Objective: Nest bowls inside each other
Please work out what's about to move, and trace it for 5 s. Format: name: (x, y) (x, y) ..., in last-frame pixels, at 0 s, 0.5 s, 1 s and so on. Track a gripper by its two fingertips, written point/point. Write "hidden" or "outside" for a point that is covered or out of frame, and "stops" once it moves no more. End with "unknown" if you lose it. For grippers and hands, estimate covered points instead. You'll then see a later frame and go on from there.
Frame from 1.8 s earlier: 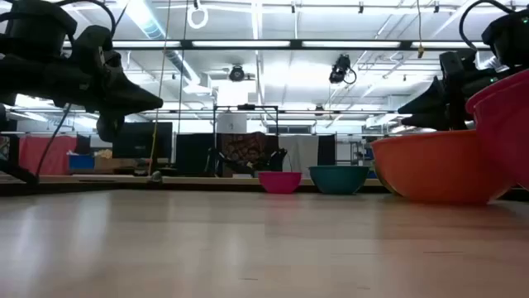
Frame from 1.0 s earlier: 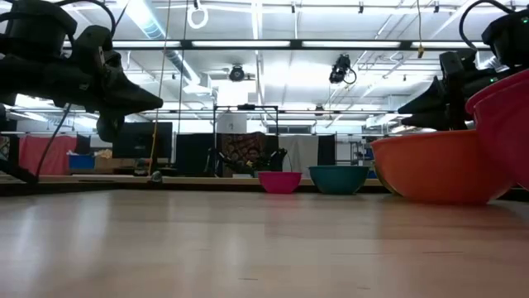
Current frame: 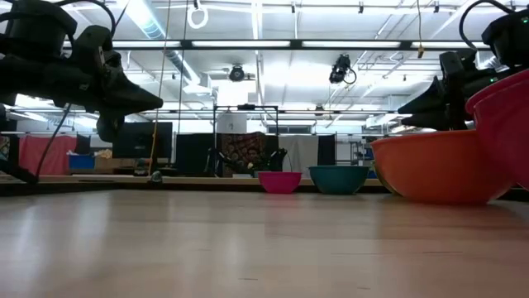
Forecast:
orange bowl: (446, 166) (446, 166) (446, 166) (446, 166) (446, 166) (446, 166) (446, 166) (446, 166) (444, 166) (416, 157) (397, 135)
robot's left gripper: (162, 104)/(162, 103) (166, 87)/(166, 87) (165, 67)/(165, 66) (161, 29)/(161, 29) (194, 38)/(194, 37) (197, 46)/(198, 42) (196, 52)/(201, 35) (199, 49)/(203, 30) stops
robot's right gripper: (399, 113)/(402, 121) (399, 113)/(402, 121) (399, 113)/(402, 121) (406, 16)/(403, 29) (398, 49)/(402, 58) (374, 53)/(377, 64) (448, 119)/(458, 118) (484, 151)/(503, 148) (482, 159)/(485, 159) (451, 141)/(452, 141) (420, 123)/(421, 123)

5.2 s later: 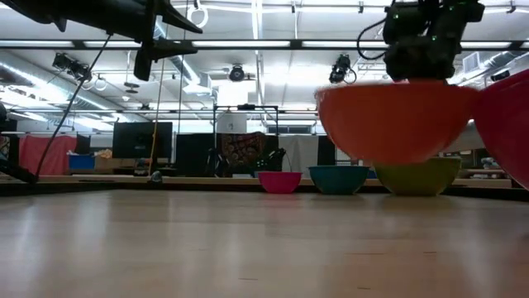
orange bowl: (397, 122) (478, 33) (527, 112) hidden hidden hidden hidden hidden hidden hidden hidden
yellow-green bowl: (416, 175) (416, 175) (416, 175) (416, 175) (416, 175) (416, 175) (418, 176) (420, 176) (418, 175) (410, 166) (404, 118)
robot's right gripper: (413, 114)/(414, 115) (463, 58)/(463, 60) outside outside outside (434, 112)/(447, 118) (431, 138)/(452, 140) (446, 171)/(474, 175) (450, 175)/(462, 178) (452, 173)/(454, 173) (398, 115)/(399, 116)

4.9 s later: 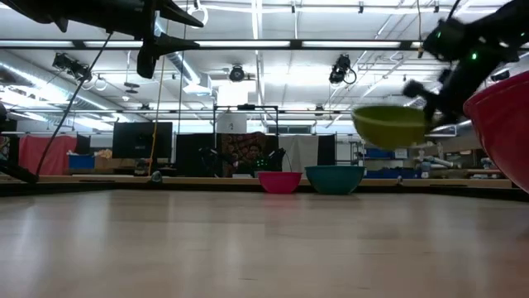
yellow-green bowl: (391, 127) (455, 82) (519, 38) (526, 104) hidden hidden hidden hidden hidden hidden hidden
teal bowl: (335, 180) (335, 180) (335, 180) (335, 180) (335, 180) (335, 180) (335, 180) (335, 180) (335, 180) (335, 176) (341, 159)
robot's left gripper: (200, 45)/(204, 26) (200, 49)/(203, 31) (196, 54)/(201, 37) (196, 54)/(201, 37) (196, 53)/(201, 37) (196, 53)/(202, 37) (196, 53)/(202, 37) (197, 53)/(202, 37) (197, 54)/(202, 37) (199, 54)/(203, 36) (200, 50)/(204, 32)
robot's right gripper: (423, 132)/(424, 133) (409, 66)/(409, 66) outside outside outside outside (503, 84)/(483, 89) (350, 109)/(364, 117) (356, 148)/(374, 157) (351, 183)/(362, 188) (371, 173)/(373, 173)

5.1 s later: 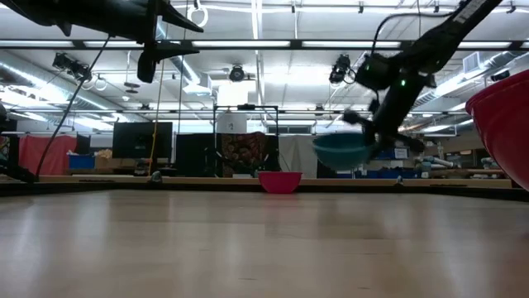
teal bowl: (344, 151) (419, 81) (527, 36) hidden hidden hidden hidden hidden hidden hidden hidden
small pink bowl: (279, 182) (279, 182) (279, 182) (279, 182) (279, 182) (279, 182) (279, 182) (279, 182) (279, 182) (283, 180) (287, 165)
robot's left gripper: (200, 50)/(204, 31) (202, 64)/(208, 47) (226, 74)/(234, 60) (230, 80)/(240, 66) (230, 82)/(239, 68) (232, 81)/(241, 67) (239, 96)/(248, 81) (254, 150)/(267, 141) (253, 175)/(266, 167) (261, 180)/(270, 174) (267, 169)/(267, 169)
robot's right gripper: (365, 160)/(366, 161) (413, 105)/(413, 106) outside outside outside outside (527, 76)/(511, 84) (483, 65)/(479, 77) (460, 63)/(461, 74) (438, 59)/(444, 71) (435, 59)/(443, 73)

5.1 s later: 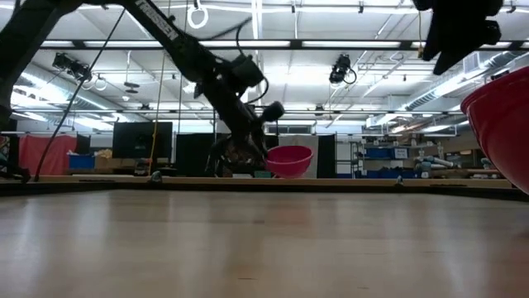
small pink bowl: (288, 161) (317, 129) (392, 56) (492, 37) hidden hidden hidden hidden hidden hidden hidden
robot's left gripper: (269, 161)/(270, 160) (292, 130)/(292, 130) (347, 68)/(347, 68) (459, 48)/(460, 47) outside outside outside (454, 49)/(478, 30) (380, 45)/(383, 39) outside (258, 12)/(257, 12)
robot's right gripper: (425, 62)/(436, 74) (356, 80)/(371, 90) (371, 46)/(385, 57) (379, 2)/(390, 16) outside/(390, 13) outside/(389, 11) outside/(389, 12) outside/(395, 14) outside/(407, 7) outside/(433, 6) outside

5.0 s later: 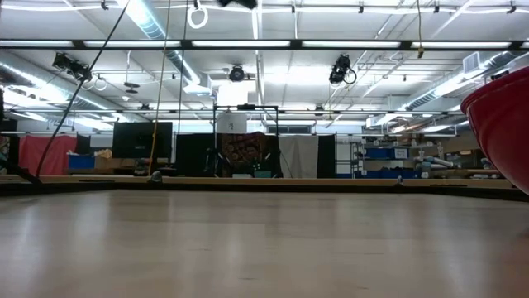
robot's left gripper: (258, 12)/(257, 12) (181, 28)/(181, 28) (165, 12)/(165, 12) (166, 10)/(166, 10) outside outside (139, 26)/(139, 26) (140, 27)/(140, 27) (139, 26)/(139, 26) (139, 25)/(139, 25) (143, 60)/(143, 60)
robot's right gripper: outside outside outside outside outside/(508, 26) (434, 33)/(435, 52) (433, 50)/(434, 67) (428, 58)/(430, 70) (411, 47)/(411, 57) (407, 72)/(407, 82) (407, 85)/(407, 94)

